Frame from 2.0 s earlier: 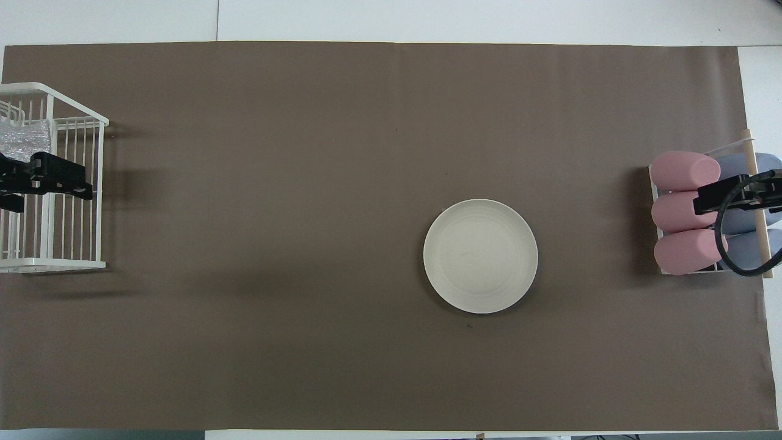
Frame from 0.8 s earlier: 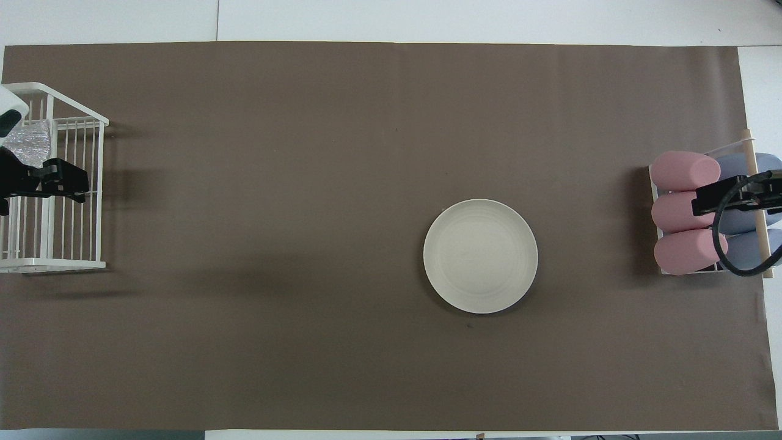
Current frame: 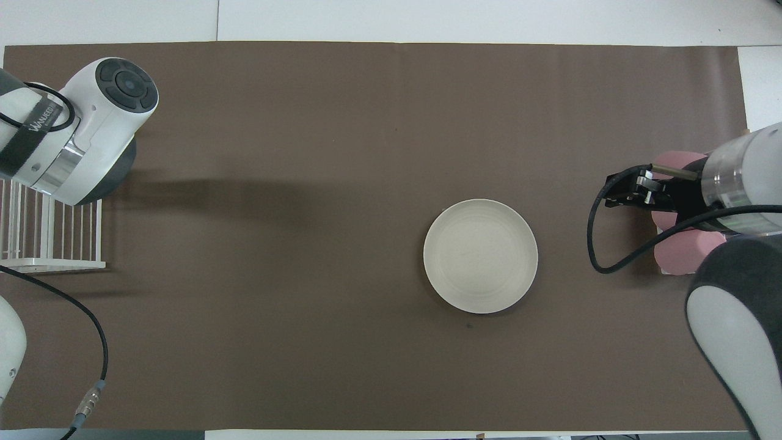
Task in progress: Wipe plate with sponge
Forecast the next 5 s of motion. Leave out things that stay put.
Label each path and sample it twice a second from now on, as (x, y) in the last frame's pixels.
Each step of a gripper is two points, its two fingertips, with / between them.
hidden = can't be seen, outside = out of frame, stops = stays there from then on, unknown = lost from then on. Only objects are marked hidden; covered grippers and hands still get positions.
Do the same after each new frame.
silver mesh sponge: hidden hidden hidden hidden (73, 175) (113, 182) (171, 221) (267, 290) (291, 307) stops
robot's left gripper: (75, 153)/(10, 148) (56, 150)/(6, 146) (32, 147)/(30, 147) (41, 145)/(38, 145) (79, 163)/(77, 164) (91, 172)/(90, 174) (172, 236)/(172, 237) (267, 293)/(267, 293) (275, 303)/(276, 303) stops
robot's right gripper: (675, 217)/(609, 199) (606, 237)/(556, 193) (575, 218)/(528, 165) (457, 242)/(422, 183) (454, 246)/(418, 187) (440, 270)/(402, 213) (428, 264)/(397, 204) (328, 298)/(320, 230) (312, 329)/(304, 262) (309, 336)/(299, 281) (304, 305)/(302, 295)

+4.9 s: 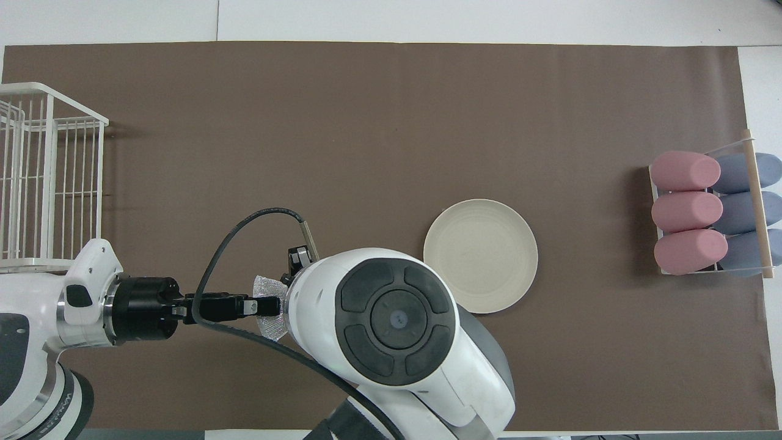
silver mesh sponge: (291, 306) (299, 304) (394, 271) (461, 287) (468, 291) (505, 278) (485, 276) (479, 271) (496, 264) (470, 276) (473, 275)
robot's left gripper: (275, 304)/(276, 304) (274, 308)/(278, 307) (259, 311)/(262, 308) (196, 292)/(186, 297) (144, 285)/(110, 289) (121, 288)/(78, 292) (123, 285)/(79, 292) (122, 279)/(78, 286) (123, 274)/(79, 281) stops
robot's right gripper: (305, 308)/(301, 291) (311, 301)/(309, 294) (425, 265)/(423, 259) (466, 281)/(463, 277) (478, 283)/(475, 279) (510, 269)/(507, 265) (464, 281)/(461, 278) (481, 259)/(478, 255) (501, 251)/(498, 247) (470, 266)/(467, 262) (470, 265)/(467, 261)

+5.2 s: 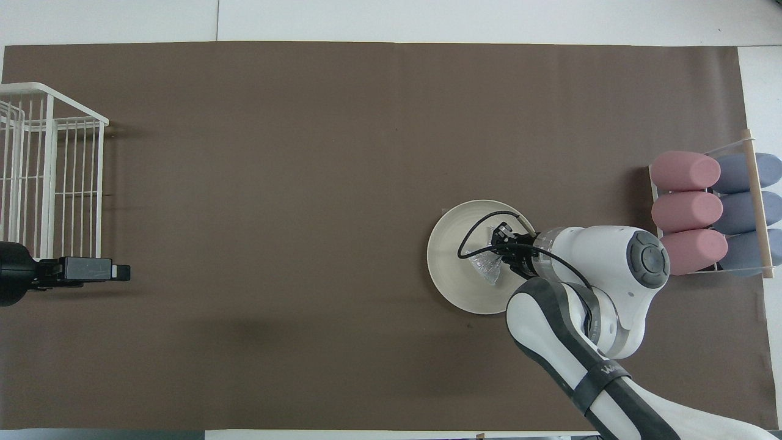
silver mesh sponge: (492, 265) (478, 273) (443, 283) (409, 279) (388, 287) (372, 287) (333, 287) stops
robot's left gripper: (124, 273)/(80, 279) (124, 273)/(80, 279) (125, 271)/(81, 278) (135, 271)/(91, 278) (189, 257)/(166, 270) (239, 273)/(234, 284) (294, 305)/(287, 302) (308, 295)/(302, 294) (309, 286)/(304, 288) stops
robot's right gripper: (494, 253)/(491, 250) (480, 260)/(477, 256) (451, 273)/(448, 269) (414, 268)/(411, 263) (401, 278)/(398, 272) (363, 289)/(362, 282) (336, 285)/(335, 278) (336, 284)/(335, 277) (336, 284)/(335, 277) (337, 283)/(336, 276) (387, 280)/(369, 230)

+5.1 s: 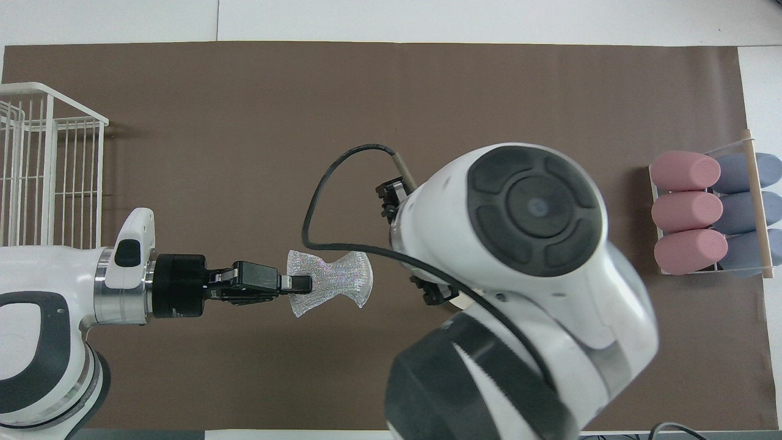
silver mesh sponge: (330, 281) (276, 276) (220, 279) (166, 295) hidden hidden hidden hidden hidden (24, 165) (24, 165)
robot's left gripper: (307, 283)/(307, 284) (264, 278)/(262, 279) (209, 280)/(206, 281) (140, 292)/(137, 292) (72, 274)/(68, 274) (19, 234)/(15, 234) (22, 181)/(19, 181) (24, 170)/(21, 169) (31, 168)/(28, 168) (48, 168)/(18, 162) (74, 168)/(11, 162)
robot's right gripper: (417, 272)/(392, 214) (588, 207)/(534, 166) (664, 207)/(602, 202) (725, 207)/(659, 213) (733, 212)/(667, 219) (744, 213)/(678, 218) stops

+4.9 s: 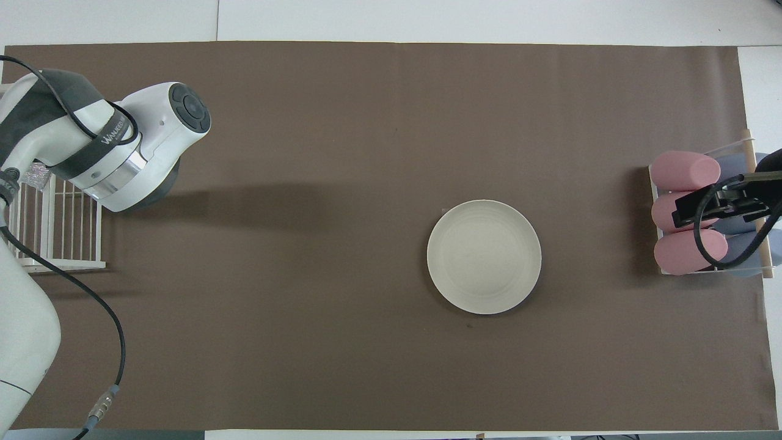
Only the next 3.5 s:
robot's left gripper: (74, 169)/(12, 161) (71, 164)/outside (41, 166)/outside (28, 201)/outside (46, 221)/outside (73, 207)/(3, 218) (83, 192)/(15, 202) (92, 207)/(26, 216)

